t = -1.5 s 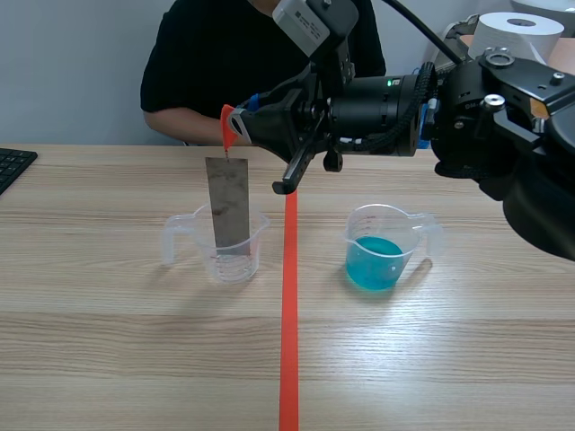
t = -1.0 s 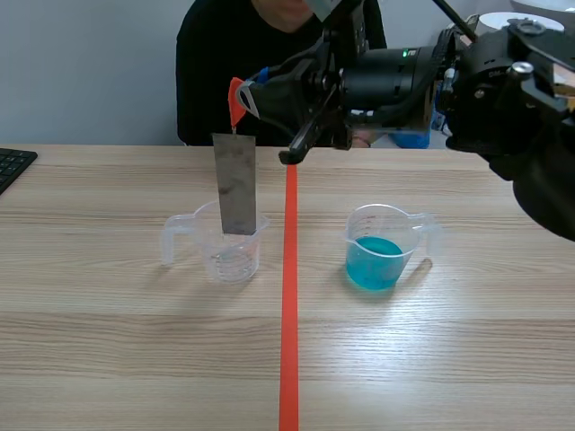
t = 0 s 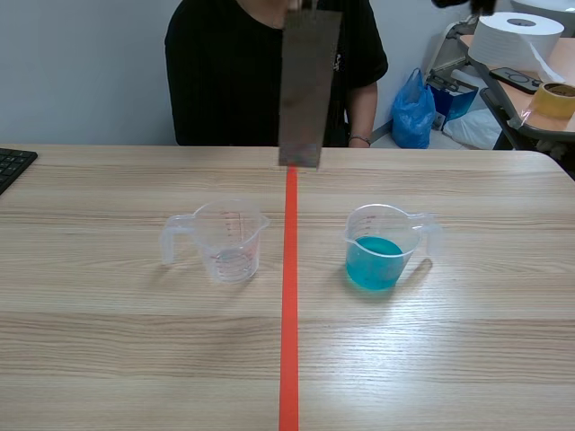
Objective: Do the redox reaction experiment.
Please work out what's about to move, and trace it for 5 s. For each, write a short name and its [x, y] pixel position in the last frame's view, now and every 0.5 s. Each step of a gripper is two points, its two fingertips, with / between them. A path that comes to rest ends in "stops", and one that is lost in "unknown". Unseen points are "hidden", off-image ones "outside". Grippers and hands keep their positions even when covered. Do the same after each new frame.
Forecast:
metal strip with red tape tab: [305, 78] [345, 96] [386, 114] [393, 126] [392, 136] [392, 140] [393, 141] [394, 141] [396, 139] stops
robot's left gripper: outside outside outside outside outside outside [160, 193]/[160, 193] [282, 165]/[282, 165] [315, 175]/[315, 175] [361, 174]/[361, 174] [361, 174]/[361, 174]
robot's right gripper: outside outside outside [439, 23]/[440, 22] [436, 24]/[437, 23] [436, 25]/[438, 24] [436, 26]/[438, 25] [436, 26]/[438, 25] [437, 26]/[438, 25] [443, 21]/[444, 19] [443, 21]/[444, 19]

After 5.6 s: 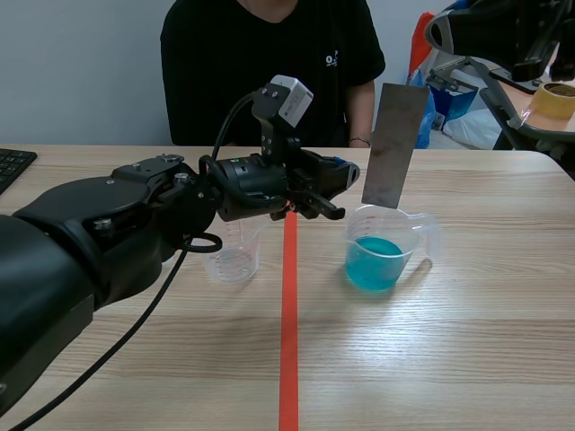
metal strip with red tape tab: [397, 136] [396, 136] [390, 140] [381, 146] [373, 152] [378, 145] [387, 136] [396, 127] [414, 127] [413, 136] [401, 172]
robot's left gripper: [361, 175]/[361, 175] [275, 188]/[275, 188] [54, 209]/[54, 209] outside outside outside stops
robot's right gripper: [442, 20]/[443, 19] [442, 19]/[443, 18] [435, 18]/[436, 17] [418, 29]/[419, 28] [409, 52]/[410, 51] [407, 49]/[409, 48] [421, 13]/[422, 12] [451, 1]/outside [474, 2]/[475, 1] [468, 14]/[469, 13] [444, 61]/[445, 59]

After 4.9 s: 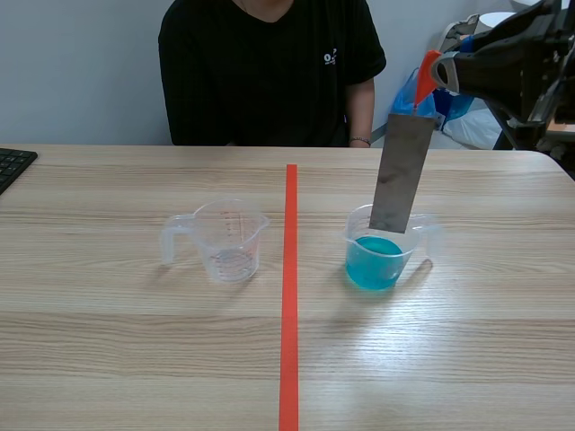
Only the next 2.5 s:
metal strip with red tape tab: [402, 164] [393, 201] [388, 220] stops
robot's right gripper: [447, 58]/[448, 57] [429, 111]/[430, 110] [415, 145]/[416, 144] stops

